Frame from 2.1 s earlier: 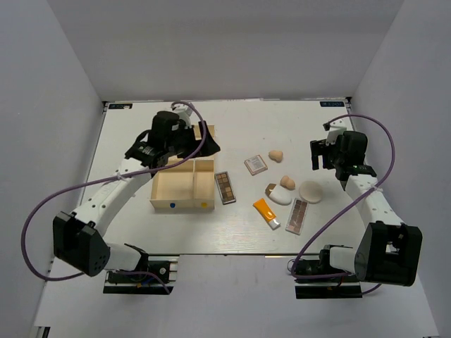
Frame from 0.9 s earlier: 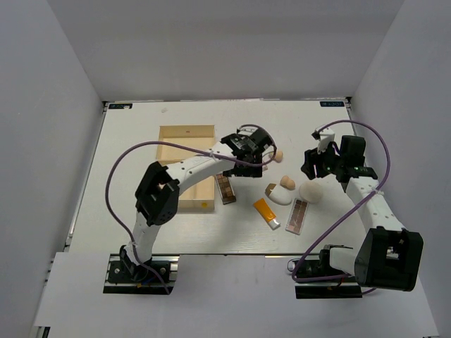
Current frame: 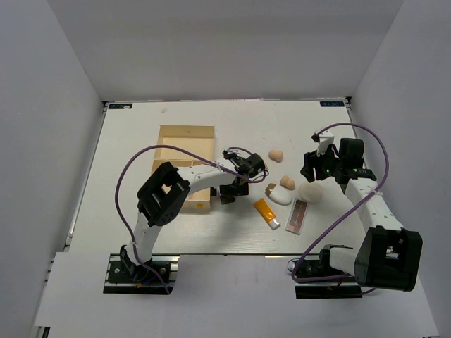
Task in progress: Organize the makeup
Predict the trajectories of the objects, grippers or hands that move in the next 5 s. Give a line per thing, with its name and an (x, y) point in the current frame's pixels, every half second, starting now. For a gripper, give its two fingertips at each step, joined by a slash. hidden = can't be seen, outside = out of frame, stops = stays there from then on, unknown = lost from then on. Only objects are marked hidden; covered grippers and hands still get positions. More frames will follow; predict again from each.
brown eyeshadow palette: (225, 187) (226, 187) (230, 185) (237, 163) (205, 140) (183, 136) (182, 141) (183, 149) stops
robot's left gripper: (214, 194)/(235, 194) (220, 195)/(237, 193) (225, 193)/(239, 192) (232, 172)/(246, 171) (197, 144)/(211, 139) (180, 143)/(193, 138) (178, 149)/(193, 145) (179, 148)/(196, 142) (216, 141)/(235, 137) (232, 162)/(254, 162) (226, 173)/(248, 173)
robot's right gripper: (301, 171)/(314, 165) (303, 171)/(316, 165) (304, 171)/(317, 165) (304, 171)/(317, 165) (303, 171)/(316, 165) (303, 171)/(315, 165) (302, 173)/(315, 168) (301, 174)/(315, 167) (288, 188)/(300, 178) (293, 200)/(305, 186) (302, 232)/(296, 213)

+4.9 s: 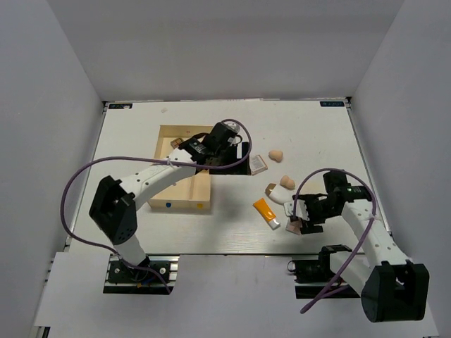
long pink eyeshadow palette: (297, 216) (297, 216) (297, 216) (298, 216) (297, 217) (293, 212) (273, 186) (229, 146) (197, 138) (195, 145) hidden
robot's left gripper: (228, 173)/(249, 173) (216, 178)/(238, 177) (214, 179)/(237, 178) (215, 181)/(237, 180) (216, 180)/(238, 178) (207, 167)/(230, 164) (199, 160)/(222, 156) (180, 155)/(203, 147) (174, 158)/(197, 149) (179, 159)/(202, 151) (206, 158)/(224, 155)
robot's right gripper: (300, 228)/(296, 208) (307, 235)/(297, 217) (305, 231)/(293, 211) (301, 228)/(289, 209) (301, 227)/(290, 211) (293, 225)/(285, 214) (274, 199)/(267, 185) (218, 140)/(220, 128) (182, 140)/(186, 129) (184, 143)/(192, 128) (215, 112)/(215, 112)

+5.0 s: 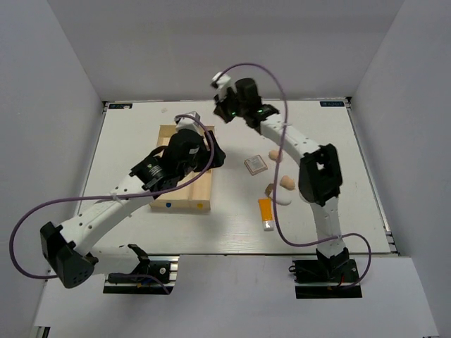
robot's left gripper: (206, 158)/(224, 155) (240, 170)/(256, 166) (243, 176)/(263, 169) (236, 168)/(256, 160) (186, 159)/(208, 147) (172, 177)/(192, 162) (171, 180)/(191, 165) stops
robot's right gripper: (215, 111)/(215, 111) (292, 129)/(305, 127) (303, 144)/(317, 144) (282, 154)/(293, 151) (253, 169)/(268, 162) (248, 170)/(265, 163) (247, 168)/(264, 160) (248, 169)/(265, 159) (250, 166)/(266, 155) (251, 168)/(267, 157) (250, 167)/(263, 159)

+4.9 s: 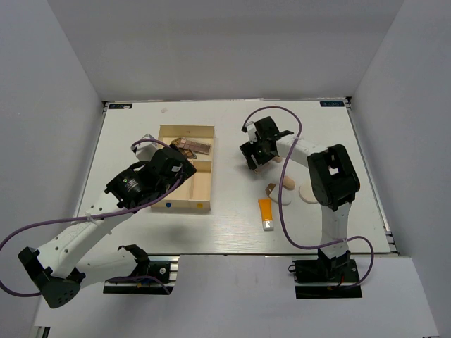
square pink compact: (259, 163) (256, 161) (215, 129) (204, 140) (201, 151) hidden hidden (202, 154) stops
orange tube: (266, 214) (266, 214) (266, 214) (266, 214) (266, 214) (266, 214) (266, 214) (266, 214) (266, 214) (263, 213) (250, 207)
robot's left gripper: (172, 182)/(192, 166) (173, 179)/(193, 164) (171, 166)/(190, 153) (179, 167)/(199, 156) (197, 164)/(218, 158) (218, 166)/(232, 163) (250, 186)/(257, 185) (255, 205)/(274, 206) (254, 216)/(273, 219) (257, 217)/(267, 218) (245, 212)/(253, 214)
robot's right gripper: (250, 167)/(264, 159) (247, 168)/(259, 158) (200, 129)/(208, 115) (190, 143)/(199, 131) (188, 147)/(199, 132) (231, 124)/(231, 123) (287, 159)/(296, 158) (297, 169)/(307, 167) (302, 169)/(312, 169) stops

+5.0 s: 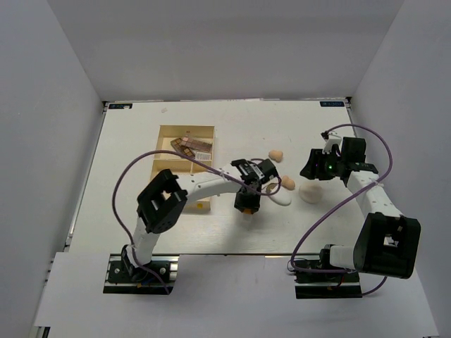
orange tube: (249, 206) (205, 168) (169, 174) (160, 186) stops
white bottle with brown cap: (278, 194) (278, 194) (278, 194) (278, 194) (278, 194) (278, 194) (275, 194) (274, 193) (263, 182) (220, 151) (185, 169)
robot's left gripper: (243, 210)/(251, 211) (201, 170)/(209, 168) (162, 180)/(172, 177) (160, 178)/(180, 172) (173, 168)/(193, 161) (172, 173)/(192, 166) (171, 174)/(191, 166) (170, 175)/(190, 167) (173, 160)/(192, 152) (180, 137)/(196, 133) (173, 135)/(188, 136)
robot's right gripper: (301, 172)/(311, 172) (300, 172)/(310, 172) (299, 173)/(310, 173) (289, 181)/(303, 178) (276, 193)/(289, 185) (273, 199)/(285, 190) (272, 201)/(285, 191) (268, 199)/(281, 188) (266, 197)/(274, 186) (204, 156)/(208, 143) (166, 179)/(170, 167)

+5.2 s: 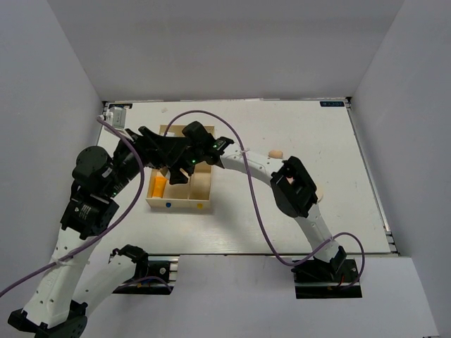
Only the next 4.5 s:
beige makeup sponge: (288, 183) (288, 183) (288, 183) (288, 183) (288, 183) (284, 180) (273, 171) hidden hidden (204, 178)
robot's left gripper: (174, 138)/(189, 137) (178, 139)/(192, 138) (208, 141)/(211, 140) (247, 159)/(254, 157) (250, 174)/(264, 171) (232, 166)/(247, 164) (218, 159)/(232, 157) (213, 153)/(225, 153) stops
robot's right gripper: (170, 181)/(174, 169) (174, 183)/(179, 167) (234, 142)/(234, 142) (283, 166)/(291, 164) (286, 179)/(296, 176) (288, 186)/(294, 184) (269, 173)/(269, 173) (213, 165)/(214, 163) (199, 177)/(204, 168) (201, 172)/(205, 165)

